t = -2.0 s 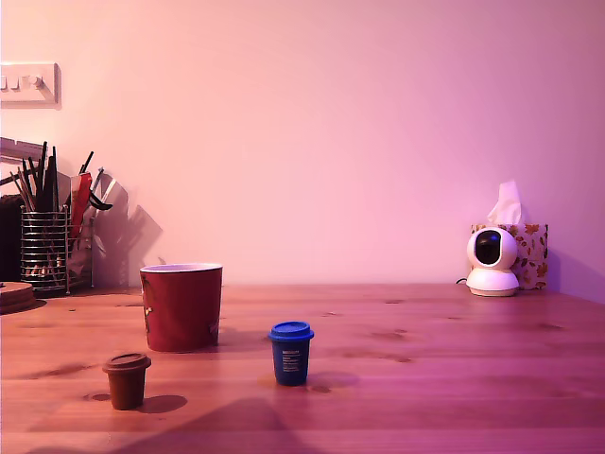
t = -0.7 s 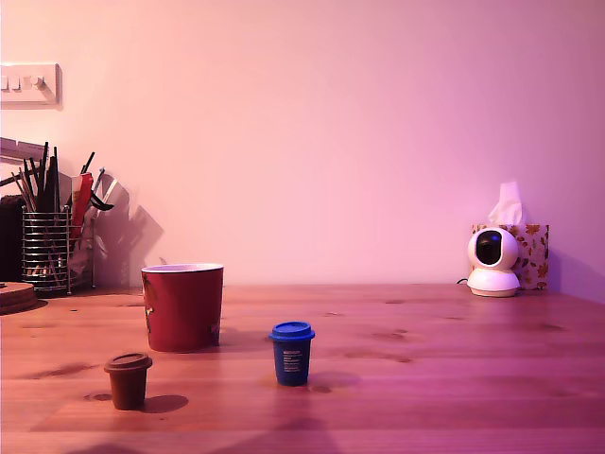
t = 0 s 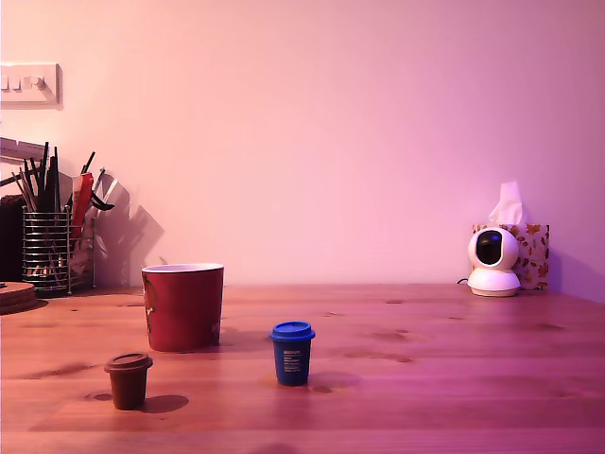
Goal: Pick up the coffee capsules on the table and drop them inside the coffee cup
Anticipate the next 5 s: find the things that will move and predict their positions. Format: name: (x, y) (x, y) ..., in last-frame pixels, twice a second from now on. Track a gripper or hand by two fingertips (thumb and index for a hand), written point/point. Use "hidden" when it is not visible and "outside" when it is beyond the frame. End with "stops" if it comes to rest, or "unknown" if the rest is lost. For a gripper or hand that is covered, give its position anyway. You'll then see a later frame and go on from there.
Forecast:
brown coffee capsule: (128, 381) (128, 381) (128, 381) (128, 381) (128, 381) (128, 381) (128, 381) (129, 382) (133, 383) (140, 378) (168, 338)
gripper: outside outside outside/(27, 215) (0, 324)/(64, 295) (37, 365)/(102, 365) (69, 374)/(139, 375) (79, 391)/(150, 391) (113, 388)/(182, 384) (111, 394)/(170, 392) (135, 381)/(163, 381) (160, 354)/(184, 352)

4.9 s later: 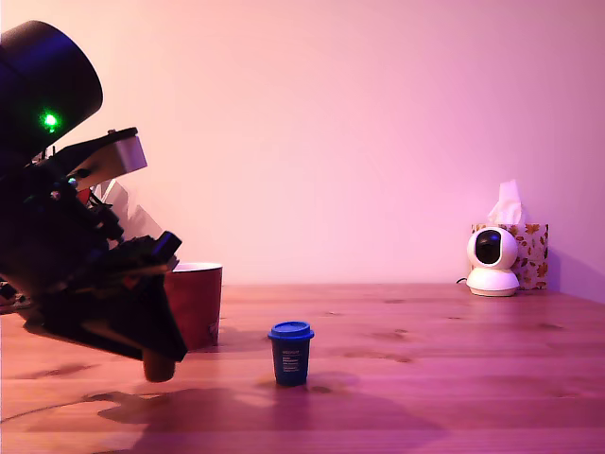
brown coffee capsule: (157, 355) (210, 270) (213, 203) (221, 138) (243, 181) (248, 195) (222, 203) (199, 205) (179, 205) hidden hidden
gripper: (155, 357)/(180, 356) (208, 268)/(229, 262) (206, 203)/(226, 196) (215, 133)/(234, 125) (244, 177)/(262, 169) (247, 207)/(265, 201) (232, 213)/(251, 206) (183, 208)/(201, 202) (173, 211)/(191, 207) (170, 252)/(189, 249) (167, 255)/(186, 252)

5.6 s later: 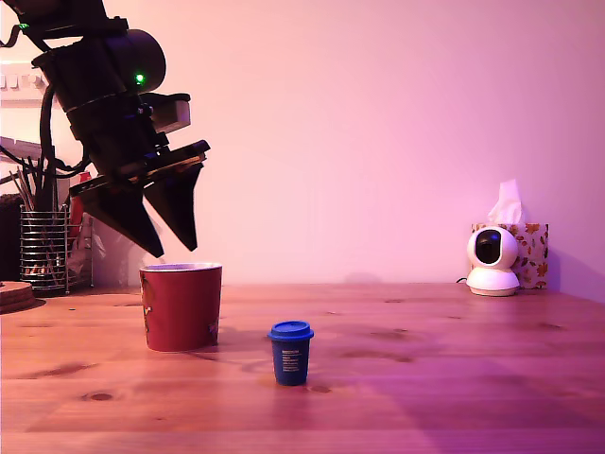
gripper: (162, 257)/(194, 251) (157, 258)/(199, 249) (170, 250)/(189, 246) (186, 212)/(186, 212) (201, 140)/(202, 140) (193, 123)/(194, 122) (189, 125)/(189, 125) (204, 176)/(204, 175) (193, 244)/(194, 244) (165, 301)/(165, 301) (163, 305)/(165, 304)

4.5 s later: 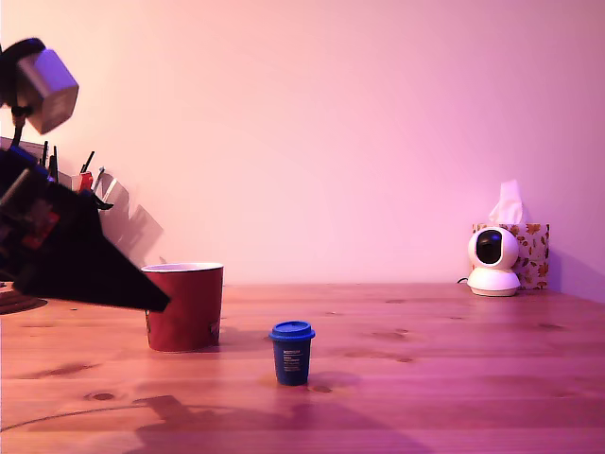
gripper: (165, 301)/(165, 301) (163, 305)/(165, 304) (157, 303)/(180, 309) (160, 295)/(184, 303) (182, 296)/(205, 308) (187, 341)/(209, 360) (228, 338)/(252, 353) (256, 343)/(280, 355) (291, 353)/(316, 365) (308, 363)/(332, 375) (311, 368)/(326, 376)

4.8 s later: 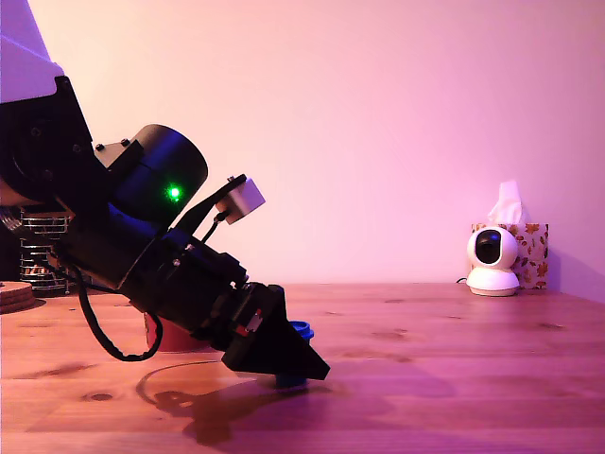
blue coffee capsule: (291, 353) (298, 347) (300, 288) (291, 226) (257, 203) (221, 204) (192, 201) (168, 203) (169, 219) (170, 236) (173, 247)
gripper: (309, 367)/(330, 377) (314, 365)/(325, 371) (315, 358)/(326, 363) (312, 241)/(323, 241) (272, 214)/(283, 213) (207, 225)/(220, 221) (182, 214)/(197, 210) (174, 216)/(189, 213) (180, 257)/(195, 254) (177, 263)/(192, 260) (177, 266)/(192, 263)

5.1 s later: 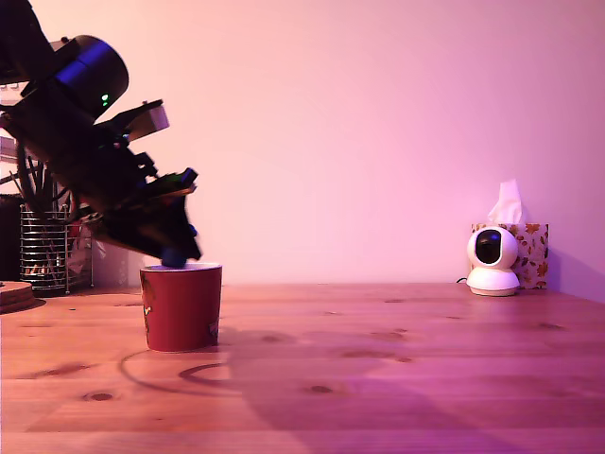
black coffee capsule: hidden hidden hidden hidden (337, 225) (260, 285) (183, 345) (167, 357) stops
human hand: outside outside outside outside (304, 201)/(327, 235) (242, 240)/(265, 272) (180, 280)/(203, 309) outside outside outside outside
gripper: (180, 263)/(197, 260) (177, 261)/(214, 255) (178, 265)/(209, 260) (193, 265)/(195, 265) (194, 219)/(195, 219) (164, 88)/(164, 88) (91, 107)/(91, 106) (38, 51)/(38, 51) (16, 41)/(16, 41) outside (1, 196)/(1, 195)

